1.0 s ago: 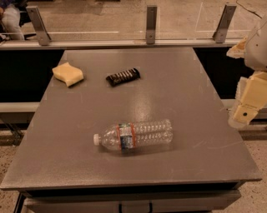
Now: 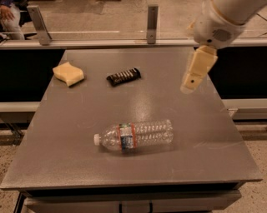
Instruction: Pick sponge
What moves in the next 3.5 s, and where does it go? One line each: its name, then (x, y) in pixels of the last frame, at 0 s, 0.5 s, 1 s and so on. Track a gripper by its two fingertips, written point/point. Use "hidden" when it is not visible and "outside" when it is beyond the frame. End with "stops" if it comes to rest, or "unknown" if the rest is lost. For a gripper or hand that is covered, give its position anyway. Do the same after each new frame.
yellow sponge: (68, 74) (68, 74) (68, 74) (68, 74) (66, 75) (65, 75) (69, 72) (73, 69)
robot gripper: (186, 92)/(184, 84) (141, 76)/(140, 69) (105, 76)/(105, 68) (82, 80)/(81, 71) (72, 84)/(73, 74) (62, 88)/(65, 76) (66, 84)/(68, 72) (72, 79)/(74, 67)

